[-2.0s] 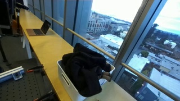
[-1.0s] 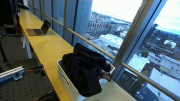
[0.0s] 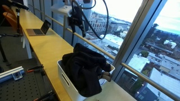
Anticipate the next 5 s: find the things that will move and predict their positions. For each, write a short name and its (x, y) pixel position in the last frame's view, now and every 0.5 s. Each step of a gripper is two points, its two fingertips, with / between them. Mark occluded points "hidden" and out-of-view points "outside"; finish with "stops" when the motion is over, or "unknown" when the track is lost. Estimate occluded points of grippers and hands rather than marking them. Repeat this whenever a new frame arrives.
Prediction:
black jacket: (84, 69) (84, 69) (84, 71) (84, 72) (83, 72) (84, 69) (84, 53) (82, 32) (72, 20) (60, 13) (60, 18)
gripper: (84, 36)/(74, 33) (94, 54)/(85, 50) (91, 64)/(84, 59) (90, 74)/(83, 67) (84, 74)/(80, 68) (83, 59)/(82, 58) (88, 33)/(87, 32) (89, 1)/(88, 1) outside outside outside

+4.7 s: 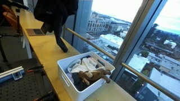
black jacket: (56, 11) (62, 21) (63, 32) (62, 42) (60, 45) (60, 46) stops
gripper: outside outside (69, 14)/(68, 14) (62, 28)/(61, 28) (61, 32)/(59, 31) (72, 26)/(66, 23) (82, 33)/(75, 30) (95, 52)/(88, 47) (95, 68)/(88, 61) (90, 75)/(84, 68) (89, 78)/(85, 70)

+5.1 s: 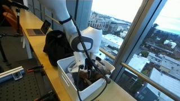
brown plush toy: (94, 76) (95, 77) (96, 76) (96, 67) (97, 48) hidden hidden hidden hidden (63, 4) (64, 14)
purple checkered shirt: (79, 79) (79, 80) (79, 79) (82, 79) (86, 73) (83, 56) (79, 38) (70, 24) (62, 24) (60, 30) (60, 36)
navy garment: (82, 79) (83, 79) (84, 78) (87, 71) (90, 59) (86, 38) (81, 15) (71, 2) (62, 4) (60, 14) (60, 24)
white and grey garment: (84, 68) (84, 69) (84, 68) (84, 65) (86, 58) (82, 39) (78, 17) (67, 4) (57, 7) (56, 16) (56, 24)
gripper: (89, 78)/(85, 70) (90, 84)/(88, 74) (90, 82)/(89, 76) (91, 70)/(91, 68) (93, 52)/(92, 51) (94, 25)/(93, 24) outside outside outside (64, 4)/(62, 4) (64, 19)/(63, 18)

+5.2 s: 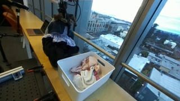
brown plush toy: (65, 18) (62, 26) (59, 35) (59, 40) (59, 42) (59, 43) stops
purple checkered shirt: (60, 37) (59, 40) (57, 43) (56, 45) stops
navy garment: (59, 28) (57, 34) (55, 40) (54, 44) stops
white and grey garment: (56, 27) (55, 30) (56, 35) (57, 37) (58, 39) stops
gripper: (64, 22)/(63, 21) (61, 29)/(60, 28) (57, 38)/(56, 37) (57, 44)/(56, 43) (60, 45)/(57, 42) (67, 40)/(62, 35) (82, 40)/(76, 36) (94, 55)/(88, 50) (93, 72)/(88, 64) (85, 79)/(82, 71) (82, 87)/(79, 77)

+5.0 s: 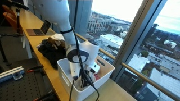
brown plush toy: (59, 43) (59, 43) (59, 43) (59, 43) (59, 43) (59, 43) (59, 43) (59, 43) (59, 44) (59, 48) (60, 49)
white and grey garment: (59, 38) (59, 38) (59, 38) (59, 38) (59, 38) (59, 38) (59, 38) (59, 39) (59, 40) (57, 42) (56, 43)
white towel: (84, 80) (85, 79) (86, 77) (87, 75) (85, 57) (83, 39) (68, 25) (60, 29) (62, 36) (63, 42) (63, 44)
pink and orange garment: (91, 75) (91, 75) (91, 74) (91, 73) (89, 68) (87, 63) (87, 72) stops
gripper: (82, 87)/(79, 77) (84, 84)/(81, 75) (85, 81)/(83, 76) (86, 75)/(85, 74) (90, 60)/(89, 59) (84, 38)/(83, 37) (67, 22)/(66, 22) (59, 26)/(58, 26) (62, 36)/(60, 35) (62, 43)/(61, 43) (63, 44)/(60, 42)

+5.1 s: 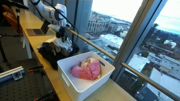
gripper: (64, 44)/(60, 42) (68, 39)/(62, 37) (72, 37)/(67, 35) (79, 42)/(73, 39) (89, 46)/(83, 43) (96, 49)/(90, 45) (97, 55)/(91, 50) (96, 62)/(90, 57) (98, 65)/(92, 60) (96, 74)/(92, 68) (93, 78)/(90, 72)

